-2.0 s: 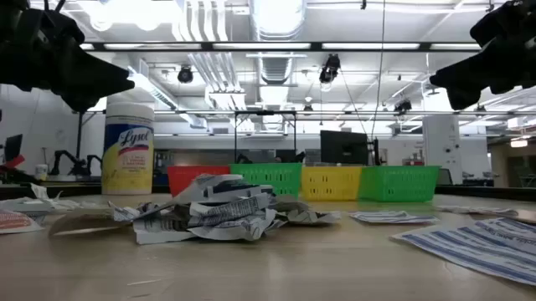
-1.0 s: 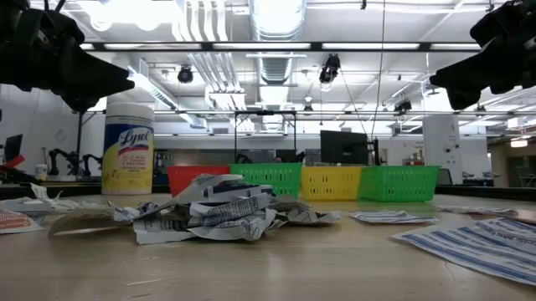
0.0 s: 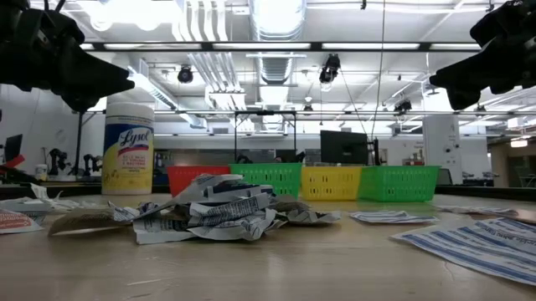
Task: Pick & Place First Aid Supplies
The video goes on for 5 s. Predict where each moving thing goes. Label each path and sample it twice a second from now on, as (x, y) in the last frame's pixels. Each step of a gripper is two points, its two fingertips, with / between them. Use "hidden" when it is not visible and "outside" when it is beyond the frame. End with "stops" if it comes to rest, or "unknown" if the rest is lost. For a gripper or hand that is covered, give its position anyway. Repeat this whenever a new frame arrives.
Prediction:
robot's right gripper: (439, 76)/(433, 81) (438, 76)/(433, 81) (438, 76)/(433, 81) (438, 76)/(433, 81) (436, 54)/(433, 60) (415, 8)/(412, 14) (414, 59)/(411, 63) (439, 93)/(435, 97) (440, 151)/(436, 153) (438, 176)/(433, 177) (432, 170)/(427, 172)

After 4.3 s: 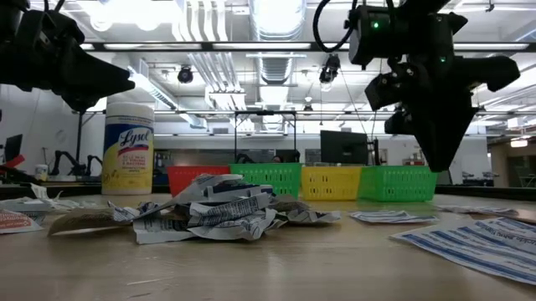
small white first aid packet: (476, 211) (476, 211) (476, 211) (476, 211) (476, 211) (476, 211) (474, 210) (466, 208) (459, 205) (435, 162) (404, 107)
robot's right gripper: (444, 173)/(439, 174) (430, 169)/(425, 170) (433, 172)/(428, 173) (450, 182)/(435, 185) (445, 194)/(429, 196) (443, 198)/(427, 199) (451, 206)/(436, 207) (453, 224)/(443, 223) (442, 218)/(440, 218) (421, 180)/(421, 180) (385, 74)/(385, 74)

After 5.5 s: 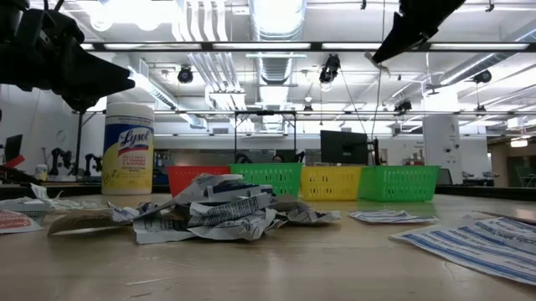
small white first aid packet: (377, 63) (380, 100) (384, 134) hidden hidden hidden hidden hidden hidden hidden hidden
robot's right gripper: (373, 62)/(373, 62) (377, 93)/(377, 93) (377, 131)/(377, 131) (382, 166)/(382, 166) (376, 178)/(376, 178) (374, 180)/(374, 180) (373, 180)/(373, 180) (370, 179)/(370, 179) (370, 180)/(369, 178) (374, 181)/(372, 178) (377, 167)/(375, 166)

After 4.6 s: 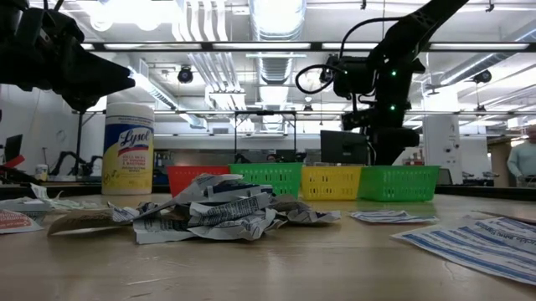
robot's right gripper: (376, 181)/(373, 179) (375, 159)/(374, 158) (365, 126)/(365, 127) (400, 112)/(398, 114) (449, 76)/(446, 81) (533, 58)/(529, 63) outside outside outside outside outside

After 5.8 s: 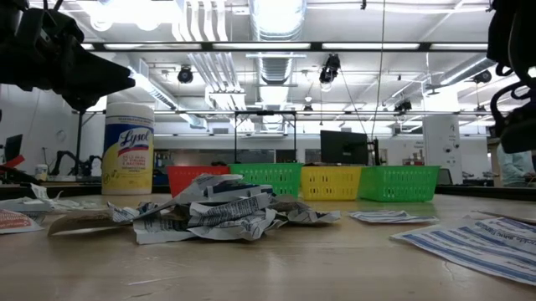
flat printed first aid packet: hidden hidden hidden hidden hidden hidden (383, 32) (378, 44) (371, 64) (382, 105) (389, 135)
robot's right gripper: outside outside outside outside outside (440, 52)/(440, 52) (397, 40)/(397, 40) (390, 45)/(390, 45) (380, 71)/(380, 71) (397, 108)/(397, 108) (399, 141)/(399, 141)

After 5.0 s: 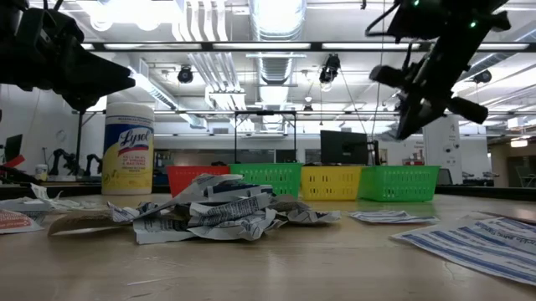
flat printed first aid packet: (389, 135) (392, 155) hidden hidden hidden hidden hidden hidden hidden hidden hidden
robot's right gripper: (399, 141)/(399, 141) (402, 166)/(403, 167) (396, 178)/(397, 178) (397, 180)/(397, 180) (397, 180)/(397, 180) (394, 179)/(397, 180) (387, 176)/(398, 178) (386, 164)/(394, 167) (410, 162)/(416, 164) (415, 121)/(420, 126) (494, 88)/(497, 96)

